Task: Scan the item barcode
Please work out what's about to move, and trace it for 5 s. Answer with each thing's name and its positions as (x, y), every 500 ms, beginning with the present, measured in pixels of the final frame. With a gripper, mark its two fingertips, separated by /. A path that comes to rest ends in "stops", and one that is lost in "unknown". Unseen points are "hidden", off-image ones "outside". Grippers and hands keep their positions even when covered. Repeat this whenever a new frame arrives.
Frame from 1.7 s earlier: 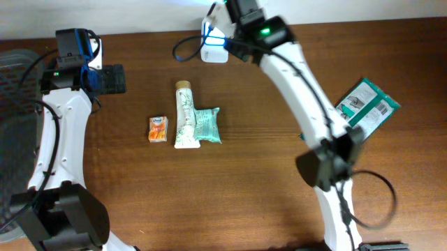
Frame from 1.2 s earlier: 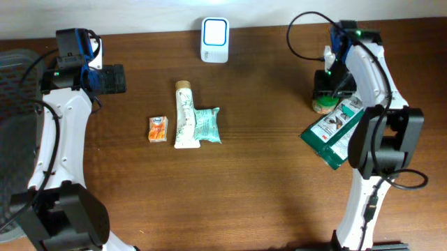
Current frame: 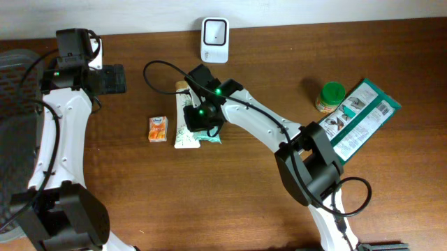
light teal wipes pouch: (207, 125) (216, 123) (219, 124) (225, 107) (238, 80) (227, 66) (221, 40) (221, 14) (221, 17) (241, 47) (315, 128)
right gripper: (193, 130)/(208, 123) (219, 115)/(227, 109) (220, 115)/(225, 110) (226, 100)/(230, 96) (247, 72)/(249, 69) (231, 64)/(233, 58) (220, 38)/(223, 34) (218, 9)/(223, 9) (219, 15)/(224, 14) (242, 50)/(246, 47) (316, 115)/(322, 111)

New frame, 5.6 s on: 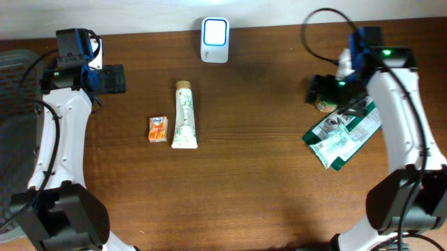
white tube with gold cap: (184, 115) (185, 115) (191, 118) (215, 127) (218, 126) (224, 125) (226, 130) (226, 130) (221, 121) (240, 85) (228, 50)
right gripper: (308, 101)/(316, 78) (195, 106)/(197, 87) (188, 128)/(195, 113) (209, 146)/(226, 131) (209, 166)/(230, 132) (222, 159)/(233, 130) (233, 148)/(237, 128) (224, 134)/(229, 124) (220, 130)/(224, 124) (238, 102)/(240, 98) (224, 70)/(227, 66)

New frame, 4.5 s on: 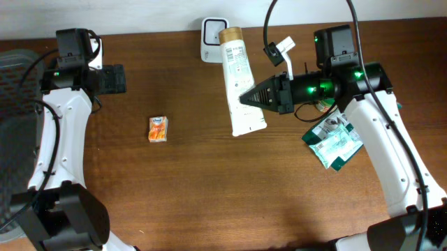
white tube with gold cap: (241, 82) (228, 49) (229, 37) (239, 41) (255, 56) (273, 81) (291, 106) (305, 126) stops
small orange tissue pack: (158, 129) (158, 129) (158, 129) (158, 129) (158, 129) (158, 129) (158, 129) (158, 129) (163, 132) hidden (233, 96)
right gripper: (240, 100)/(242, 96) (224, 69)/(227, 64) (230, 50)/(236, 45) (238, 54)/(246, 49) (247, 74)/(258, 68) (217, 88)/(225, 78) (186, 102)/(193, 87) (160, 119)/(163, 102) (165, 130)/(168, 117) (212, 109)/(219, 102) (228, 97)/(232, 92)

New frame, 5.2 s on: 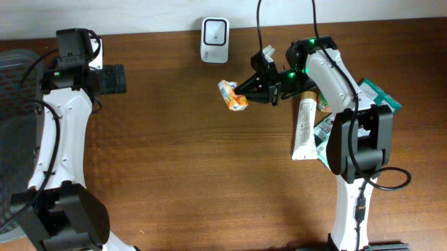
small orange tissue pack: (233, 96) (237, 89) (230, 68) (212, 31) hidden (244, 60) (304, 121) (323, 135) stops
left gripper: (124, 68)/(124, 90) (124, 68)/(124, 90) (124, 68)/(124, 90) (124, 68)/(124, 90) (124, 68)/(124, 90) (124, 68)/(124, 90) (124, 68)/(124, 90) (124, 68)/(124, 90) (124, 68)/(124, 90) (128, 68)/(128, 91) (138, 67)/(138, 95)
right gripper: (235, 92)/(237, 89) (238, 84)/(239, 81) (228, 68)/(230, 62) (212, 31)/(220, 28) (214, 27)/(223, 24) (242, 59)/(251, 57) (291, 111)/(307, 112) (319, 130)/(359, 131) (329, 152)/(381, 147) (298, 153)/(339, 141) (295, 155)/(336, 143)

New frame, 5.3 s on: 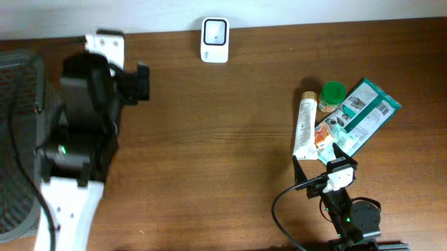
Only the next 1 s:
left gripper: (145, 66)/(145, 98) (103, 150)/(150, 152) (112, 158)/(156, 162)

